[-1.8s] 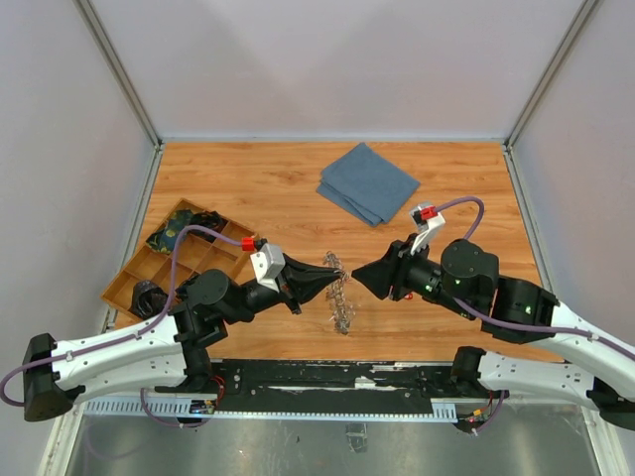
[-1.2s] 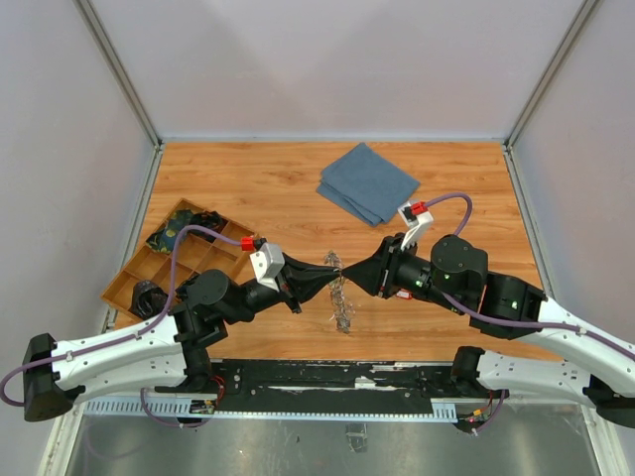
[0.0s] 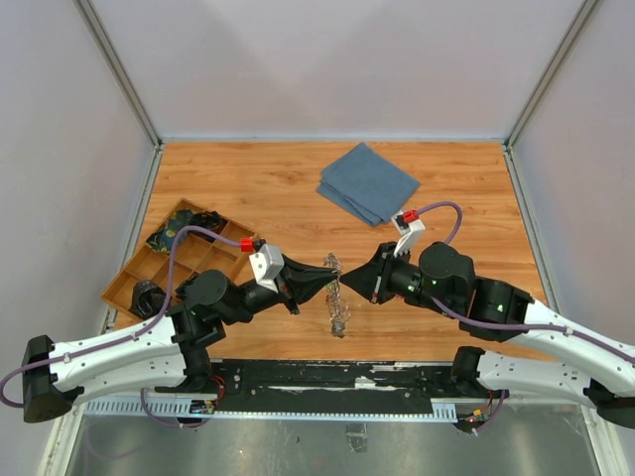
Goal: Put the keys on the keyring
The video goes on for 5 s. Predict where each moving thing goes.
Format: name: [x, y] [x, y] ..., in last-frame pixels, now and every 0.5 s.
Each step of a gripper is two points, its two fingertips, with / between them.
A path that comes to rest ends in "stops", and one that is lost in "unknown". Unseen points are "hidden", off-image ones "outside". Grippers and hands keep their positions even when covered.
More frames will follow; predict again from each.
large metal keyring with tagged keys: [335, 295] [336, 294] [338, 306] [340, 312] [340, 313] [344, 311] [357, 309] [360, 310] [358, 312] [355, 312] [343, 296]
robot's left gripper: [336, 272]/[336, 272] [337, 272]/[337, 272] [339, 286]/[339, 286] [342, 292]/[342, 292] [342, 294]/[342, 294] [342, 287]/[343, 302] [351, 282]/[353, 298] [357, 285]/[360, 298] [360, 287]/[361, 293] [358, 287]/[358, 287] [347, 277]/[347, 277]
robot's right gripper: [342, 277]/[342, 277] [348, 271]/[355, 265] [350, 290]/[353, 276] [345, 300]/[346, 285] [341, 298]/[342, 296] [351, 293]/[351, 293] [365, 293]/[365, 292] [365, 294]/[365, 293] [363, 293]/[363, 292] [360, 291]/[361, 279] [360, 269]/[369, 263]

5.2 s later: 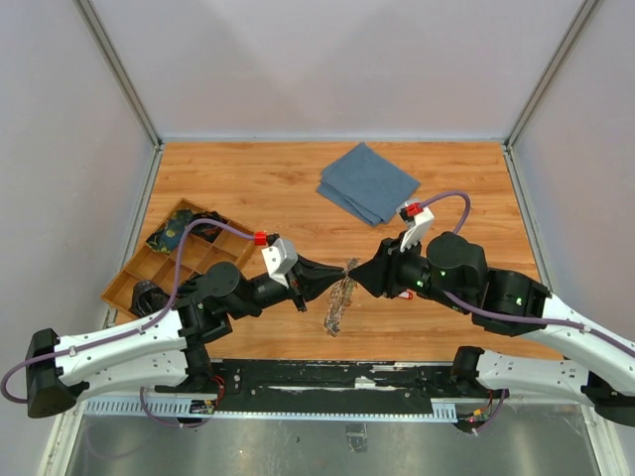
large metal keyring with tagged keys: [341, 296] [341, 292] [339, 295] [341, 297] [339, 297] [338, 300] [344, 308] [344, 311] [335, 296] [333, 268] [326, 281]
robot's left gripper: [344, 272]/[344, 272] [344, 270]/[344, 270] [343, 270]/[343, 270] [342, 273]/[342, 273] [341, 275]/[341, 275] [343, 281]/[343, 281] [344, 285]/[344, 285] [344, 286]/[344, 286] [341, 278]/[341, 278] [336, 246]/[336, 246] [315, 260]/[316, 260]
robot's right gripper: [351, 271]/[359, 267] [348, 272]/[353, 270] [350, 274]/[351, 274] [353, 274]/[354, 274] [346, 279]/[347, 279] [347, 279]/[347, 279] [348, 280]/[349, 280] [357, 271]/[362, 268] [357, 263]/[377, 250] [376, 252]/[411, 237] [380, 269]/[415, 255]

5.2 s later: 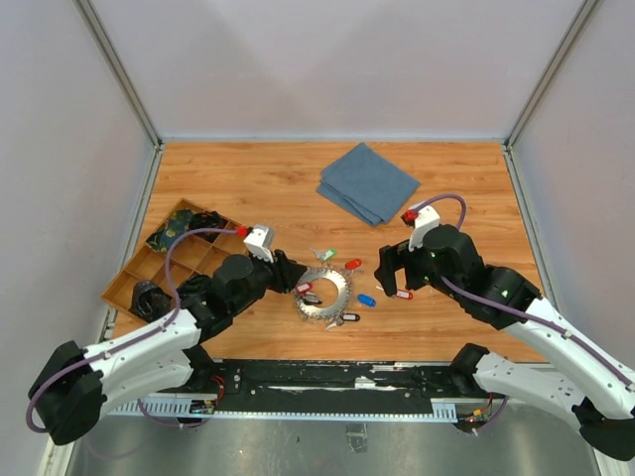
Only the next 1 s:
robot's left gripper: [295, 263]/[305, 266] [259, 242]/[291, 245] [219, 250]/[249, 250]
robot's right gripper: [377, 272]/[411, 256] [396, 264]/[432, 247] [443, 266]/[482, 252]

